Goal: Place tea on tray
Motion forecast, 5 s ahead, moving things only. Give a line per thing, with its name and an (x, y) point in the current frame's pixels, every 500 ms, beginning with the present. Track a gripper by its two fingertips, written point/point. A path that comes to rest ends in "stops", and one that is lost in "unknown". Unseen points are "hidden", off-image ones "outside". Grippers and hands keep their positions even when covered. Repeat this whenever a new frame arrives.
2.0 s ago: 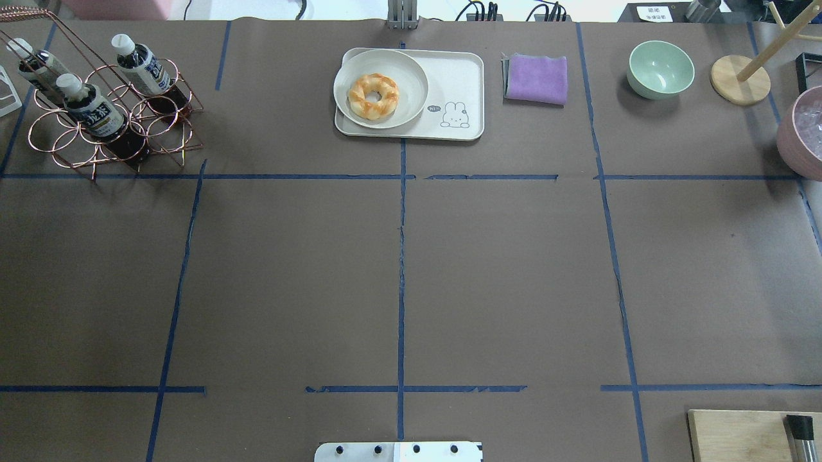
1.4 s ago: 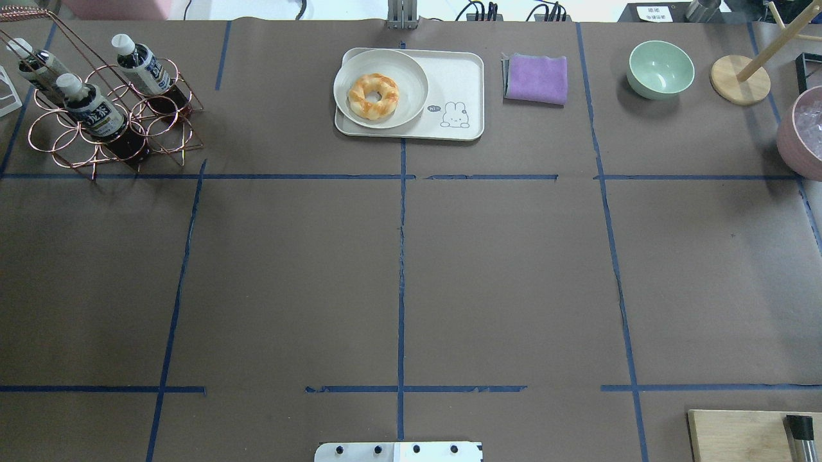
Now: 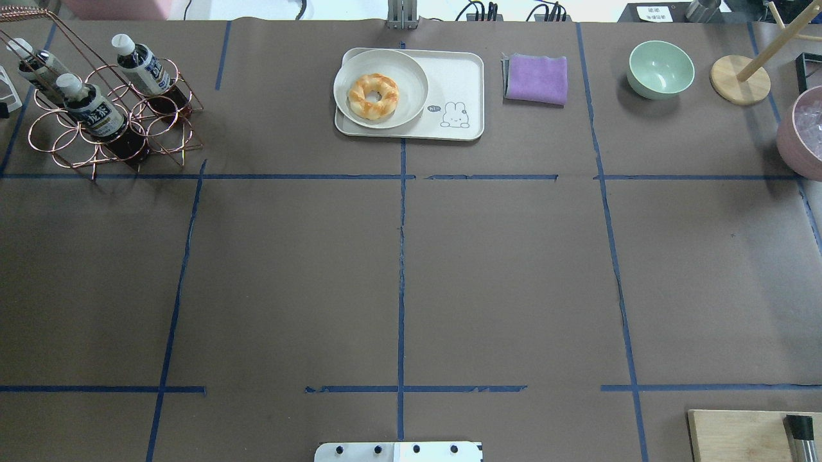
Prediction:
robot's left gripper: outside/(9, 112) (3, 109)/(63, 111) (40, 95)/(93, 96) (54, 95)/(94, 96) (57, 93)/(95, 94) (57, 90)/(96, 91) (50, 85)/(89, 86) (54, 84)/(91, 85) (57, 84)/(92, 85) (62, 82)/(85, 83) (57, 64)/(77, 64)

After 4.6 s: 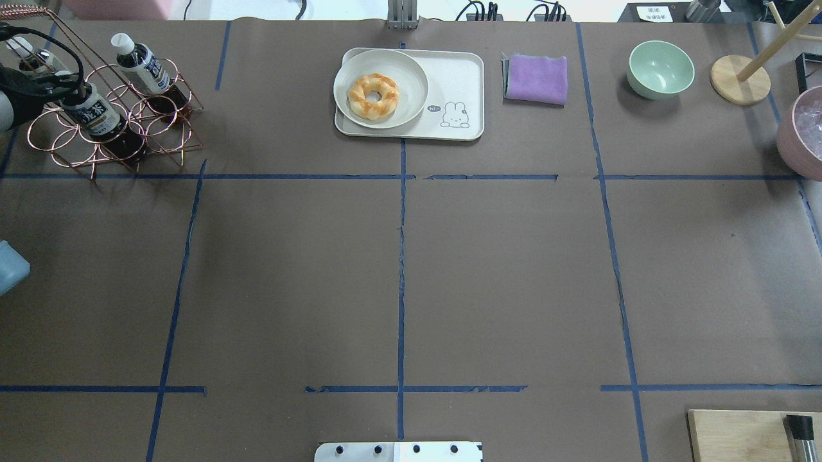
dark tea bottle with white cap: (101, 121) (94, 108) (87, 103) (81, 98) (79, 94) (75, 92) (67, 96) (48, 105) (34, 109) (119, 107) (229, 120)
robot's left gripper: (62, 80)/(82, 80) (54, 57)/(75, 58) (48, 50)/(69, 52) (45, 43)/(66, 46) (44, 35)/(65, 37) (29, 36)/(50, 39) (12, 43)/(32, 44) outside/(4, 51) outside (41, 37)/(62, 36) (198, 73)/(220, 73)

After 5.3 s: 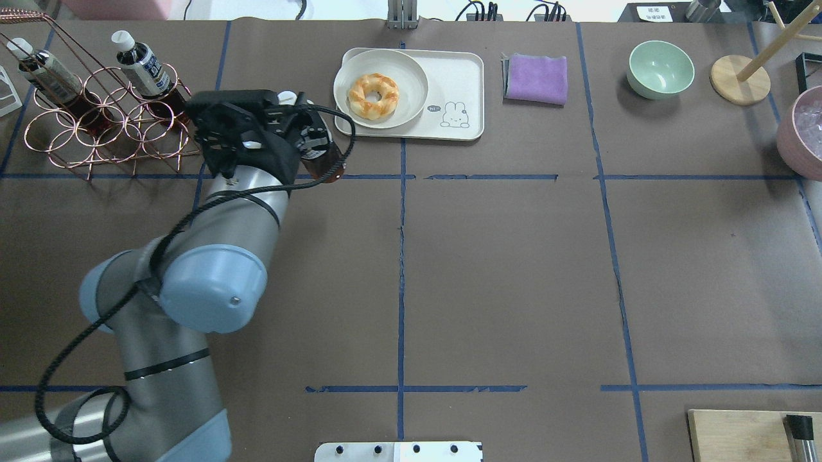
dark tea bottle with white cap: (312, 141) (338, 153) (364, 165) (391, 177) (393, 178) hidden (393, 178) stops
robot's left gripper: (288, 101)/(310, 100) (359, 110)/(381, 110) (378, 135)/(399, 136) (380, 146)/(400, 146) (366, 141)/(420, 143) (328, 130)/(391, 135) (245, 162)/(303, 168) (107, 178)/(168, 186) outside outside outside
robot's right gripper: outside outside outside outside outside outside outside outside (774, 143)/outside (630, 123)/(680, 127) (499, 131)/(558, 138)

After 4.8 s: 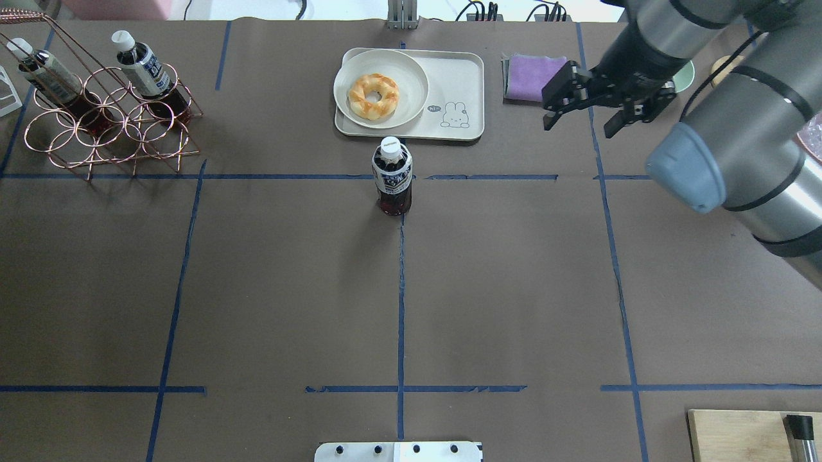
dark tea bottle with white cap: (393, 178) (393, 178) (393, 178) (393, 178) (399, 168) (415, 136) (433, 103) (467, 67) (464, 72) (457, 77) (455, 78)
robot's right gripper: (551, 126)/(607, 132) (436, 122)/(498, 130) (369, 126)/(426, 128) (370, 143)/(410, 143) (377, 147)/(408, 147) (383, 141)/(403, 141) (429, 63)/(449, 63) (472, 25)/(491, 25) (464, 33)/(482, 34) (457, 42)/(475, 42) (440, 23)/(489, 24)

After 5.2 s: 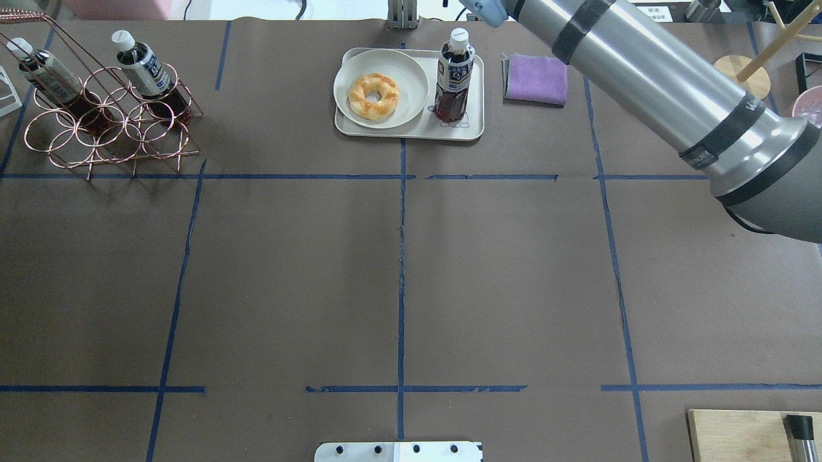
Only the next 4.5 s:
robot's right gripper: (451, 6)/(505, 8) (583, 15)/(639, 6) (764, 106)/(813, 88) outside outside outside stops

